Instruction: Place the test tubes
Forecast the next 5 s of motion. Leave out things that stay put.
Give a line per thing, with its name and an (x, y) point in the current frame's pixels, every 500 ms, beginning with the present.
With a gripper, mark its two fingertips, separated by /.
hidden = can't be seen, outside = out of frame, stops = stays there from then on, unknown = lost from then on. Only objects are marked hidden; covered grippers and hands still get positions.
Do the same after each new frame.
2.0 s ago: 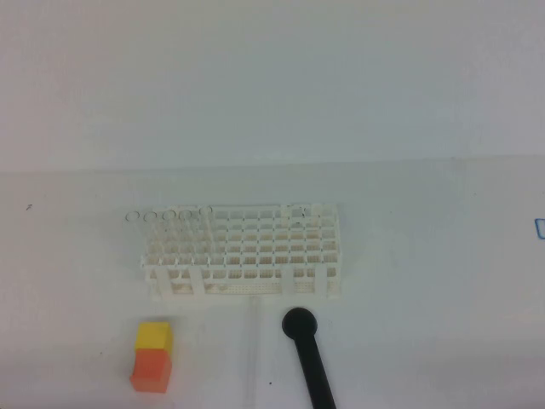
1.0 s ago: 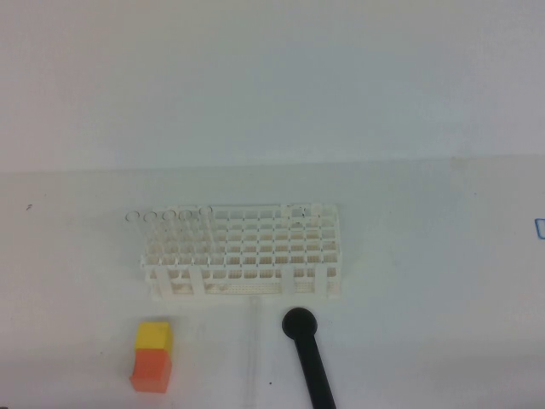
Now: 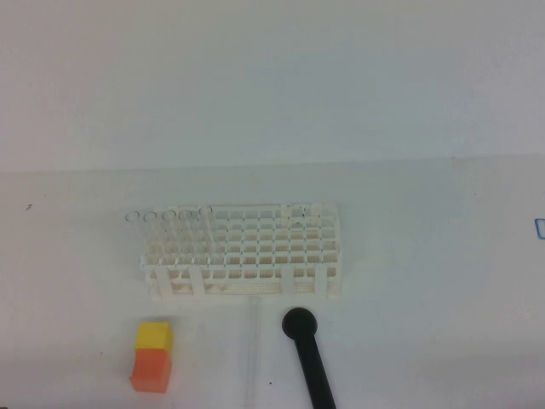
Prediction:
left gripper: outside outside outside outside outside (126, 349)/(128, 360) (185, 349)/(187, 359) (275, 365)/(269, 379) (297, 362)/(267, 387) (285, 372)/(258, 390) (273, 382)/(250, 393)

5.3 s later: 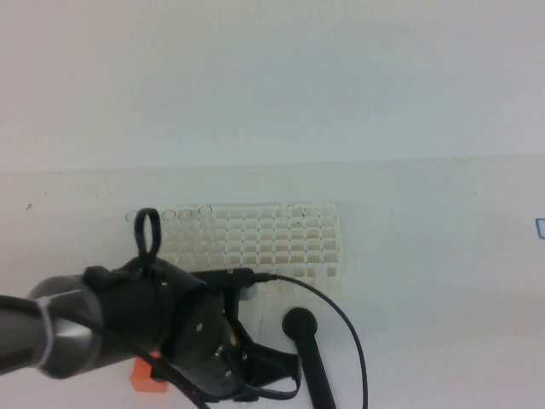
clear glass test tube: (253, 353) (208, 297) (163, 242) (129, 203) (140, 225) (145, 230) (148, 232) (150, 235) (152, 237) (160, 228) (173, 213)
left gripper: (266, 388)/(245, 395) (228, 344)/(225, 358) (190, 301)/(204, 321) (161, 270)/(188, 295) (164, 286)/(192, 311) (168, 291)/(195, 316) (169, 294)/(196, 319) (170, 296)/(197, 320) (172, 298)/(197, 322) (169, 307)/(192, 328) (165, 322)/(183, 339)
right gripper: outside outside outside outside (468, 283)/(459, 342) (280, 188)/(261, 252) (167, 161)/(140, 227) (127, 166)/(98, 228) (116, 165)/(96, 206) (120, 159)/(106, 186) (133, 143)/(119, 169)

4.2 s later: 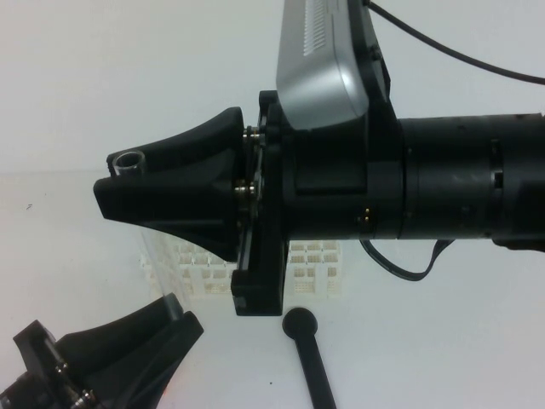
clear glass test tube: (152, 237) (166, 222) (179, 206) (189, 194) (191, 191) (197, 191) (226, 192) (246, 182) (230, 146) (219, 178) (227, 186)
left gripper: (172, 298)/(198, 322) (167, 313)/(189, 333) (163, 327)/(180, 343) (144, 351)/(157, 363) (80, 398)/(91, 407) (61, 397)/(74, 407) (49, 390)/(64, 403) (39, 385)/(56, 399) outside outside outside
right gripper: (112, 169)/(98, 196) (125, 153)/(111, 179) (139, 136)/(124, 162) (150, 123)/(135, 148) (152, 119)/(136, 145) (159, 120)/(144, 145) (191, 122)/(176, 143) (220, 114)/(203, 129) (227, 82)/(205, 88) (212, 124)/(192, 133) (226, 134)/(206, 142)

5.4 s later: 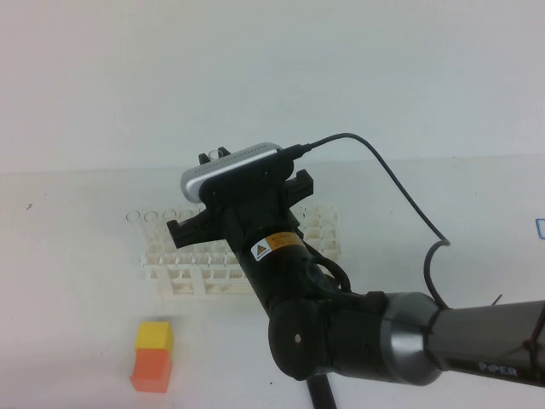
clear glass test tube: (224, 196) (222, 209) (223, 217) (227, 226) (228, 232) stops
right gripper: (222, 149)/(203, 156) (221, 167)/(202, 174) (224, 178)/(205, 184) (229, 189)/(211, 194) (231, 195)/(213, 201) (231, 196)/(213, 202) (231, 192)/(211, 199) (231, 186)/(207, 194) (230, 158)/(204, 167) outside outside

